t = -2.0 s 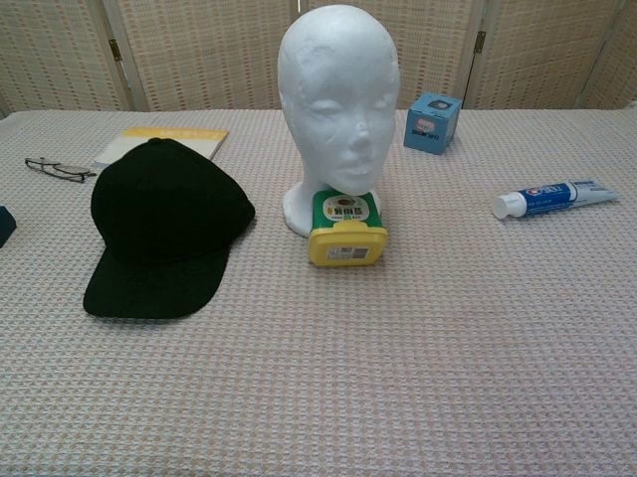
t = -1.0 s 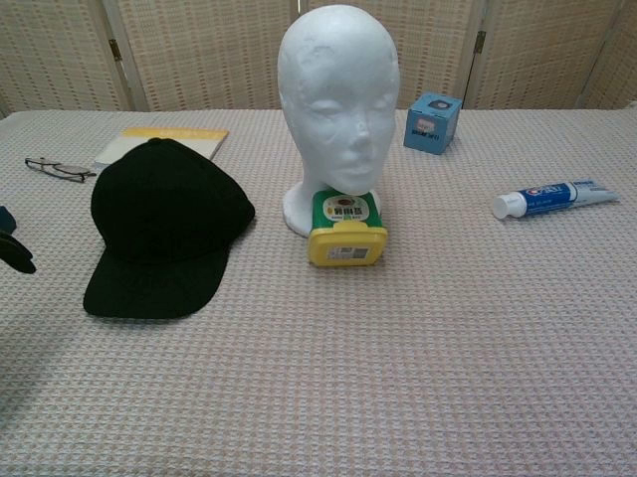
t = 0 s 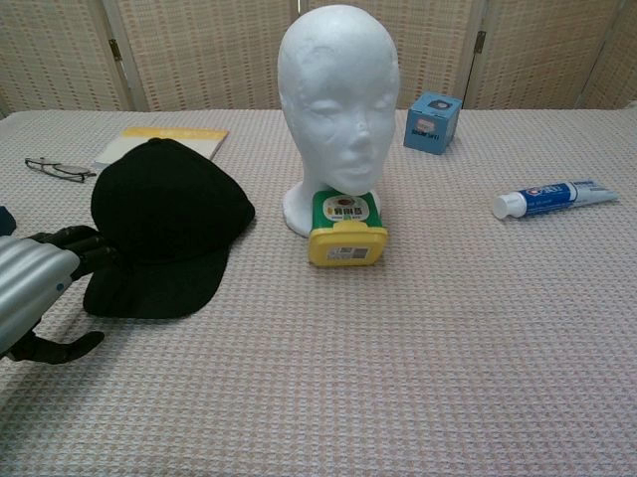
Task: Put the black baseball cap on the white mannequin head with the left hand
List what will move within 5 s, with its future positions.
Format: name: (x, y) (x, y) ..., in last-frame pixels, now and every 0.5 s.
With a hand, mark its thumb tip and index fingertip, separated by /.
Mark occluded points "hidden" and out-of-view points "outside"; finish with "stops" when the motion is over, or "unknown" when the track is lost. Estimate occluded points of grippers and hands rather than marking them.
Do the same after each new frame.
black baseball cap: (165, 228) (165, 228) (167, 227) (167, 226) (166, 228) (164, 223) (157, 205) (134, 173) (92, 134) (55, 75) (73, 24)
left robot hand: (104, 335)/(131, 268) (118, 323)/(142, 261) (134, 324)/(154, 268) (136, 313)/(149, 274) (138, 304)/(143, 282) (132, 293)/(134, 279) (111, 267)/(112, 255) (95, 243)/(94, 232) outside outside outside

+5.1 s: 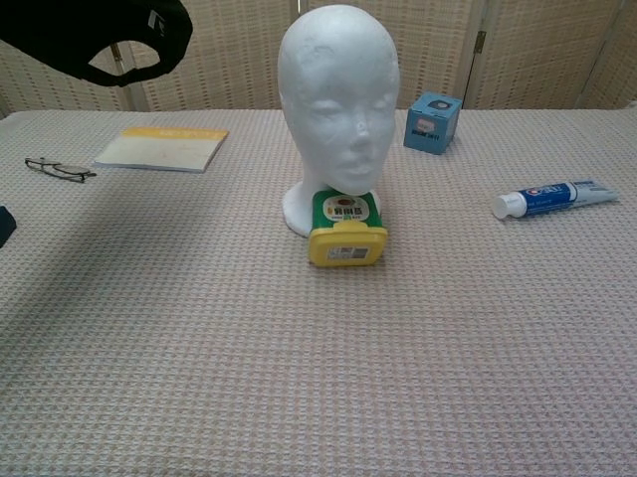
black baseball cap: (80, 15) (114, 0) (197, 0) (252, 0) (293, 0) (324, 1) (334, 7) (336, 21) (337, 37) (341, 43) (341, 43)
left robot hand: outside outside outside outside outside outside outside (333, 48)/(333, 29) (318, 78)/(334, 42) (294, 112)/(341, 19) (250, 129)/(295, 24)

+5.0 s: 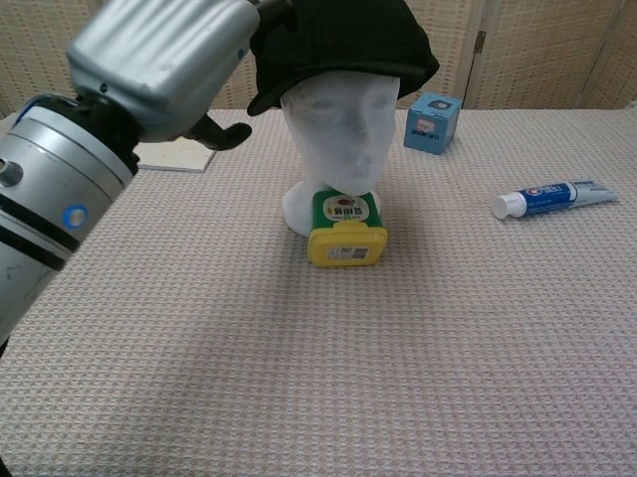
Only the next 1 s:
left robot hand: (250, 129)/(295, 24) (110, 127)/(120, 24) outside

